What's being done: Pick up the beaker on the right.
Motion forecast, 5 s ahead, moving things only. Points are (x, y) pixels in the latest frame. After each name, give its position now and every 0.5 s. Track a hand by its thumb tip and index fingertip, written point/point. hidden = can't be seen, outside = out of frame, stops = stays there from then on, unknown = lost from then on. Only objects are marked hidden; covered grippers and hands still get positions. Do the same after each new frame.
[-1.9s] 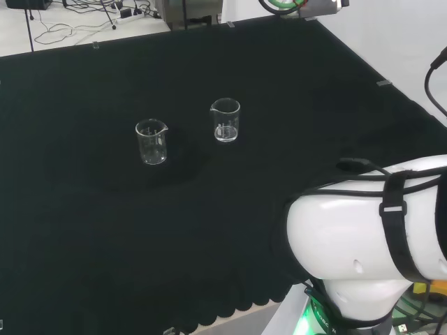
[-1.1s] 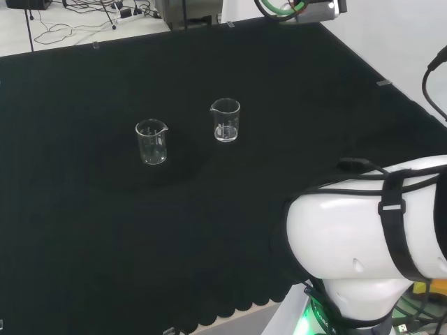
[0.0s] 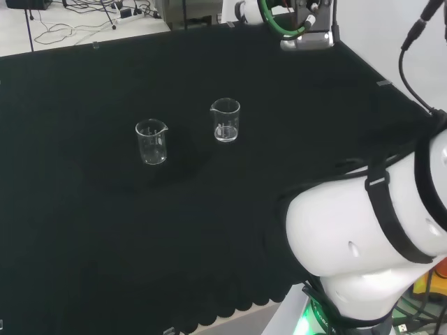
white and black robot hand: (236, 12)/(250, 0) (237, 39)/(249, 17) (237, 57)/(248, 28) (241, 57)/(252, 29) (242, 69)/(249, 40) (239, 100)/(241, 73) (235, 109)/(235, 78) (232, 114)/(229, 81) (231, 119)/(227, 85) (229, 122)/(226, 88) (229, 123)/(225, 90)

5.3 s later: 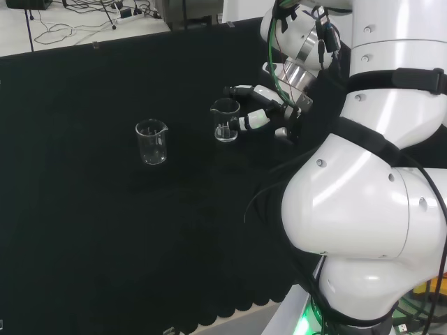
glass beaker with clear liquid: (226, 120) (226, 120) (226, 120) (225, 120) (224, 120) (225, 120) (223, 120) (222, 121) (222, 118) (220, 107) (219, 97)
white and black robot hand: (229, 124)/(224, 91) (227, 125)/(222, 93) (224, 126)/(219, 94) (220, 127)/(216, 93) (218, 127)/(214, 97) (219, 125)/(214, 102) (216, 126)/(211, 104) (213, 128)/(209, 105) (214, 124)/(209, 104) (211, 115)/(205, 94) (209, 106)/(203, 85)

